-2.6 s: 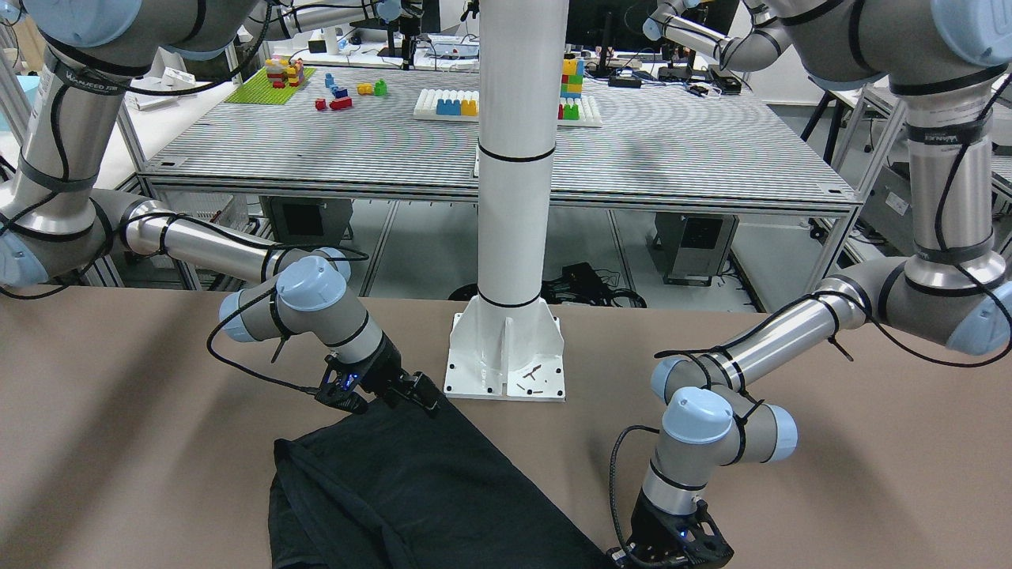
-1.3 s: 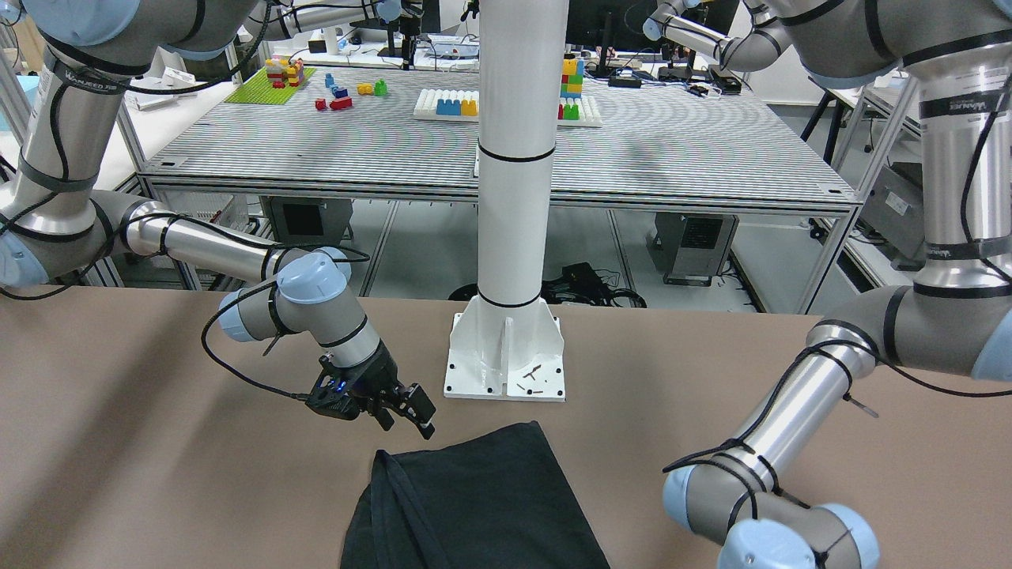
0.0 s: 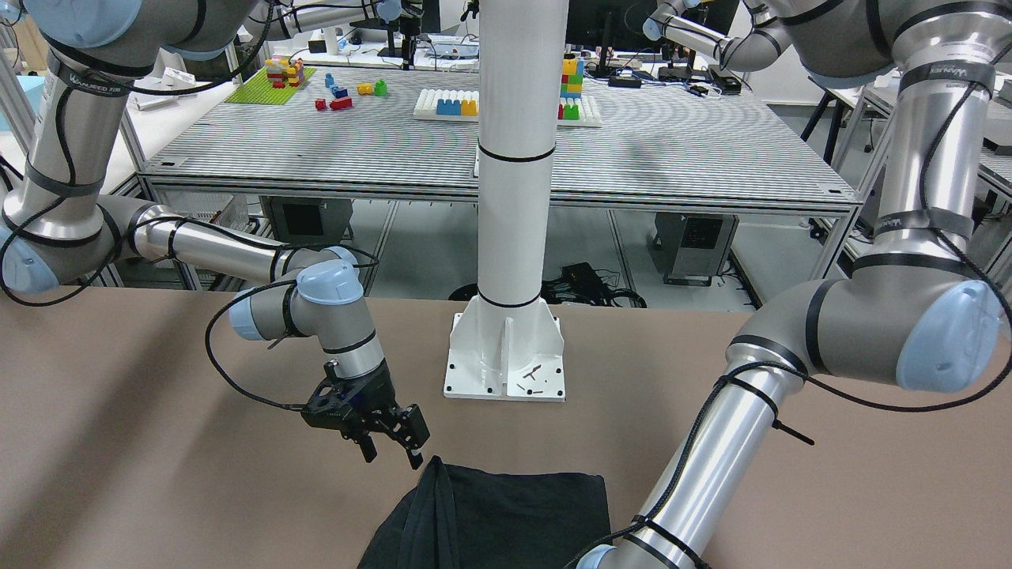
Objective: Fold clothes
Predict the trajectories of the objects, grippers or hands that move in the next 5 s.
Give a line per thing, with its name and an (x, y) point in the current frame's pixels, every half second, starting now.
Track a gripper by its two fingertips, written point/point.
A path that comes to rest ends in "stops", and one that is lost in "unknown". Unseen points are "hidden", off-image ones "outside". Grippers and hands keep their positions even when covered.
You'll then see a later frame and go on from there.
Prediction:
left gripper: (370, 460)/(416, 466) (397, 473)/(443, 472) (421, 485)/(463, 479) (439, 494)/(469, 488) (440, 496)/(469, 489) (440, 495)/(467, 489) (442, 493)/(465, 487) stops

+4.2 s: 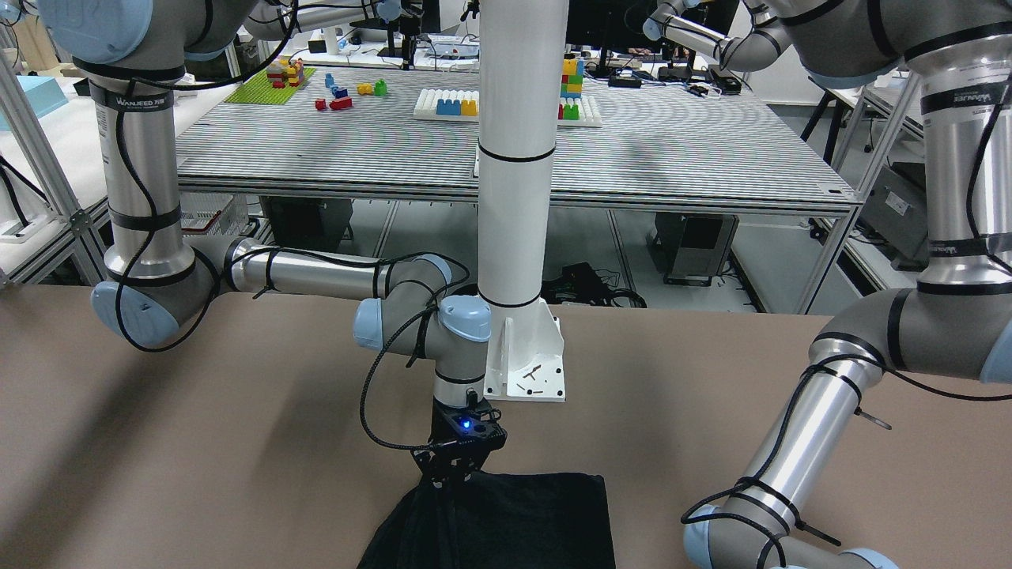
left gripper: (438, 490)/(466, 482) (440, 488)/(462, 481) (442, 485)/(458, 481) (438, 480)/(449, 477) (425, 472)/(435, 469) (413, 463)/(420, 462) (393, 474)/(425, 468) (379, 506)/(436, 497) (379, 541)/(438, 531) outside outside

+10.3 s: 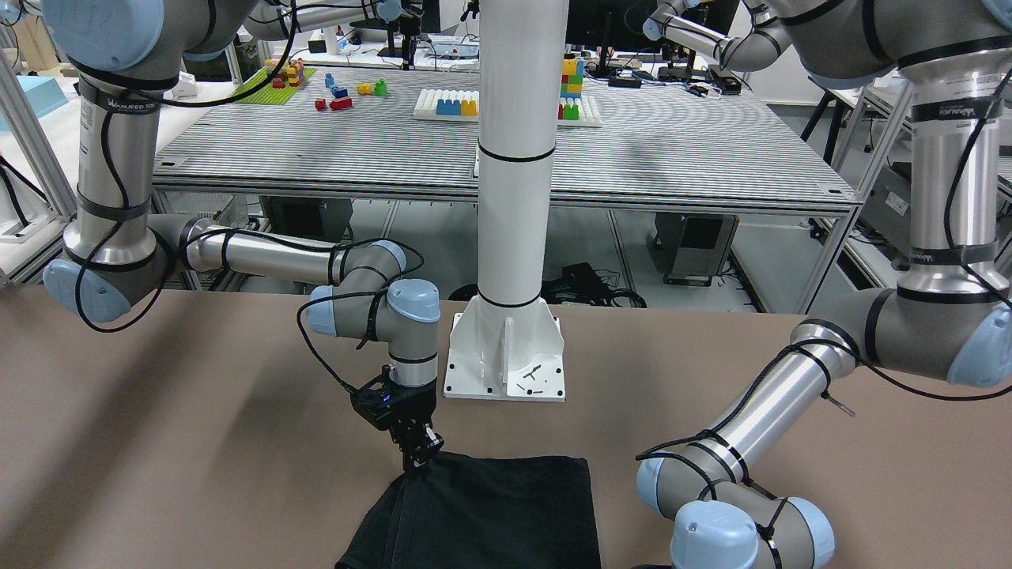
black shirt: (481, 517) (481, 517) (478, 515) (474, 513) (472, 509) (475, 505) (478, 501) (478, 501) (478, 501) (475, 495) (471, 495)
left gripper: (413, 468)/(422, 473) (406, 466)/(424, 474) (406, 463)/(425, 471) (412, 459)/(424, 465) (417, 454)/(425, 457) (423, 441)/(431, 444) (428, 430)/(436, 433) (428, 430)/(436, 433) (428, 430)/(436, 433) (427, 421)/(435, 424) (425, 413)/(433, 416)
right gripper: outside outside outside outside outside outside (579, 465)/(608, 469) (577, 459)/(599, 463) (575, 452)/(590, 456) (571, 425)/(582, 429) (568, 403)/(576, 406)

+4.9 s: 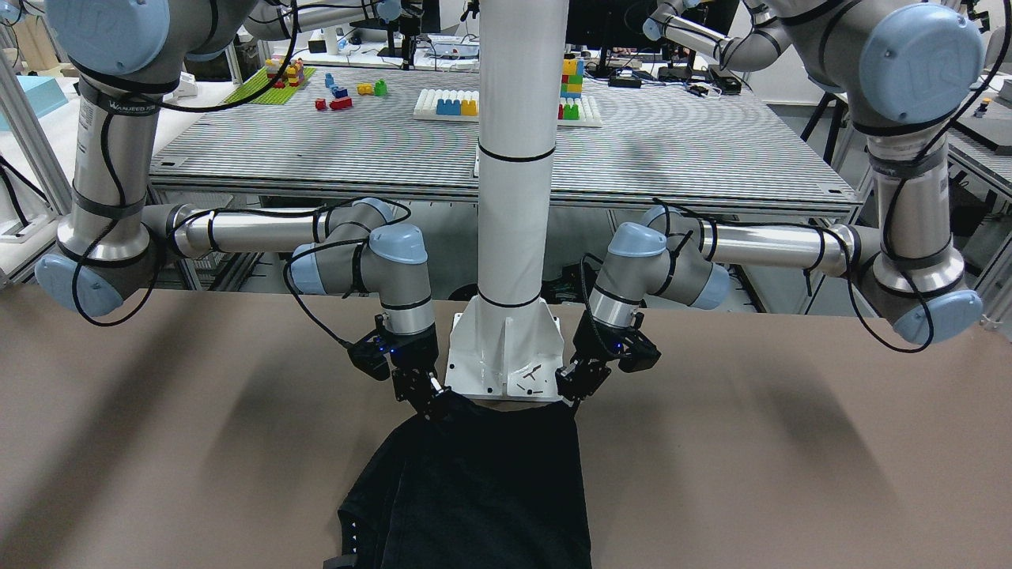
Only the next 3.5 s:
black shirt: (473, 490) (462, 524) (452, 559) hidden hidden hidden hidden hidden

